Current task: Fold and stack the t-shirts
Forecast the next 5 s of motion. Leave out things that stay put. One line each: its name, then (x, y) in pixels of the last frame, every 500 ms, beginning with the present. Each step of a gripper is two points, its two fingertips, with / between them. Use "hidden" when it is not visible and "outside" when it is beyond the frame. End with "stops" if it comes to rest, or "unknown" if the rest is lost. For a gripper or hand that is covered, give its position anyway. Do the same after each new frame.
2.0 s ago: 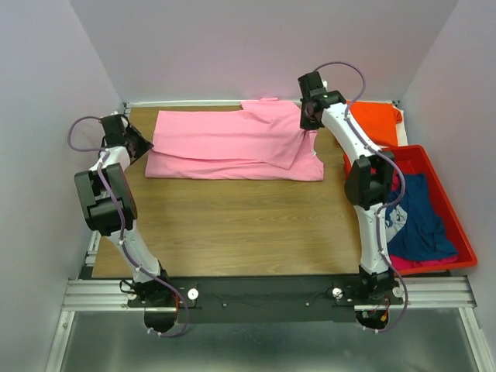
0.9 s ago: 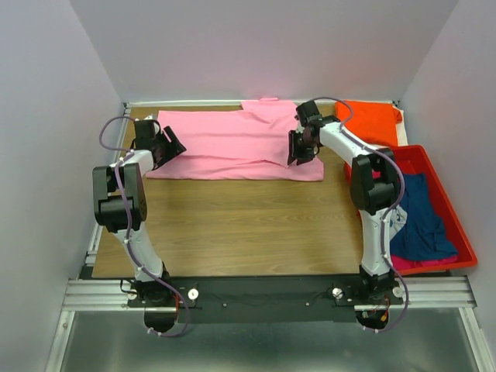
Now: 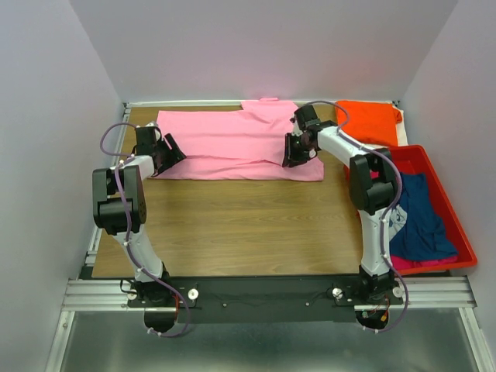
pink t-shirt: (238, 144) (238, 144) (237, 145) (237, 145) (237, 145) (237, 145) (237, 145) (240, 148) (248, 165) stops
robot's left gripper: (171, 164)/(184, 156) (168, 166)/(181, 158) (164, 169)/(177, 161) (162, 172)/(175, 163) (162, 172)/(175, 164) (161, 173)/(174, 165) (161, 162)/(175, 155) (164, 174)/(178, 167) (163, 195)/(176, 186) (146, 158)/(158, 152) (153, 168)/(164, 164)
robot's right gripper: (283, 166)/(289, 166) (285, 167)/(286, 167) (278, 146)/(278, 146) (271, 140)/(271, 140) (263, 142)/(263, 142) (254, 140)/(271, 140) (269, 148)/(287, 148) (280, 167)/(298, 167) (293, 193)/(312, 195) (291, 171)/(310, 173) (303, 161)/(322, 165)

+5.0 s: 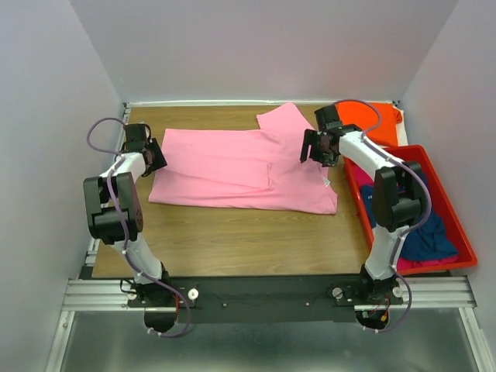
pink t-shirt: (248, 165) (248, 165) (248, 165) (247, 164) (246, 164) (245, 163) (245, 163) (246, 164) (245, 171) (246, 182) (248, 194)
robot's left gripper: (153, 168)/(164, 164) (163, 172)/(169, 169) (164, 170)/(164, 170) (161, 171)/(161, 171) (159, 171)/(159, 171) (157, 169)/(157, 169) (143, 158)/(158, 153) (181, 163)/(195, 159) (184, 178)/(197, 173) (181, 196)/(193, 190) (179, 205)/(191, 198)
robot's right gripper: (303, 161)/(322, 165) (310, 170)/(324, 173) (310, 172)/(323, 175) (312, 172)/(323, 174) (312, 172)/(323, 174) (312, 171)/(323, 174) (310, 169)/(325, 172) (294, 165)/(310, 166) (292, 182)/(307, 185) (295, 200)/(310, 203) (299, 211)/(315, 215)

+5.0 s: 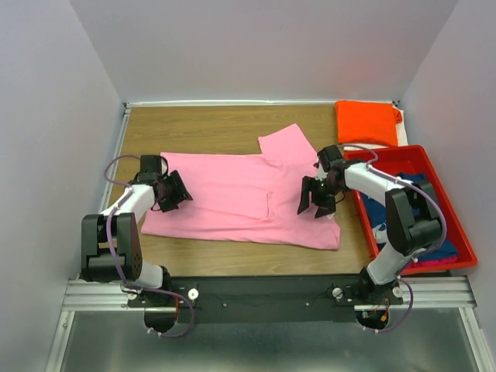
pink t-shirt: (248, 194) (248, 194) (248, 194) (248, 194) (248, 194) (248, 194) (248, 194) (248, 194) (253, 181) (256, 173) (253, 174)
robot's left gripper: (179, 205)/(191, 198) (161, 157)/(173, 151) (159, 144)/(171, 139) (160, 146)/(171, 141) (160, 148)/(171, 143) (159, 153)/(168, 150) (160, 152)/(163, 151) (162, 151)/(162, 151) (173, 137)/(173, 137) (177, 122)/(177, 122) (173, 133)/(173, 133)
robot's right gripper: (299, 211)/(315, 215) (296, 149)/(312, 150) (291, 132)/(304, 133) (289, 127)/(301, 127) (294, 126)/(296, 126) (294, 126)/(294, 126) (294, 126)/(294, 126) (295, 126)/(295, 126) (304, 108)/(304, 108) (304, 106)/(304, 106) (306, 110)/(306, 110)

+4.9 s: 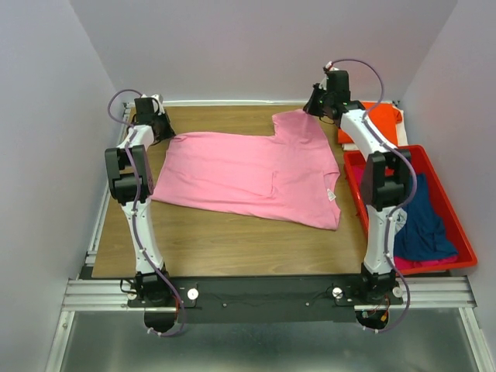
pink t-shirt: (254, 173) (250, 177) (248, 181) (248, 185) (246, 188) stops
robot's left gripper: (174, 134)/(174, 134) (170, 135)/(170, 135) (168, 134)/(168, 134) (165, 143)/(165, 143) (158, 153)/(158, 153) (151, 161)/(165, 155) (177, 158)/(190, 153) (179, 164)/(192, 159) stops
robot's right gripper: (304, 109)/(304, 109) (309, 132)/(309, 132) (312, 139)/(312, 139) (315, 157)/(315, 157) (314, 178)/(314, 178) (311, 189)/(321, 191) (276, 203)/(285, 201) (283, 203)/(284, 202) (292, 199)/(302, 197) (281, 178)/(292, 174) (265, 202)/(273, 199)

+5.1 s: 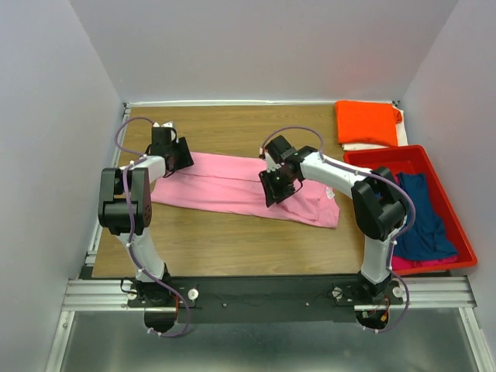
pink t-shirt: (245, 188) (245, 188) (245, 188) (245, 188) (245, 188) (243, 188) (243, 188) (246, 181) (246, 174) (247, 170) (247, 170)
robot's left gripper: (179, 165)/(192, 161) (178, 165)/(192, 161) (178, 165)/(192, 161) (178, 165)/(191, 161) (177, 166)/(191, 162) (173, 166)/(187, 161) (173, 156)/(187, 152) (174, 165)/(187, 161) (172, 175)/(186, 170) (185, 159)/(197, 156) (191, 166)/(202, 163)
robot's right gripper: (267, 205)/(275, 202) (276, 202)/(285, 200) (286, 200)/(289, 199) (281, 196)/(281, 196) (272, 204)/(275, 203) (288, 182)/(301, 182) (299, 175)/(312, 176) (301, 159)/(313, 161) (291, 136)/(302, 138) (288, 121)/(300, 123) (291, 157)/(302, 158)

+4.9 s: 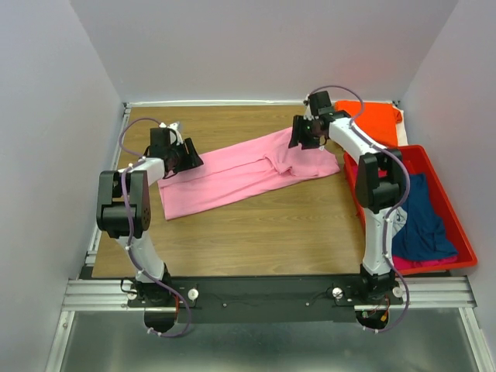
pink t-shirt: (247, 170) (247, 169) (244, 165) (244, 166) (250, 173) (260, 181) stops
robot's left gripper: (191, 165)/(202, 162) (191, 169)/(203, 166) (191, 173)/(203, 170) (208, 185)/(220, 184) (222, 200)/(234, 199) (235, 221)/(247, 219) (246, 228)/(257, 227) (254, 216)/(264, 216) (249, 194)/(260, 196) (225, 207)/(238, 207) (212, 211)/(226, 210)
robot's right gripper: (289, 147)/(301, 148) (291, 161)/(302, 163) (286, 146)/(297, 148) (278, 134)/(290, 136) (275, 130)/(288, 133) (271, 127)/(283, 130) (268, 125)/(280, 129) (267, 124)/(281, 128) (275, 118)/(290, 121) (280, 172)/(297, 176) (278, 224)/(297, 228)

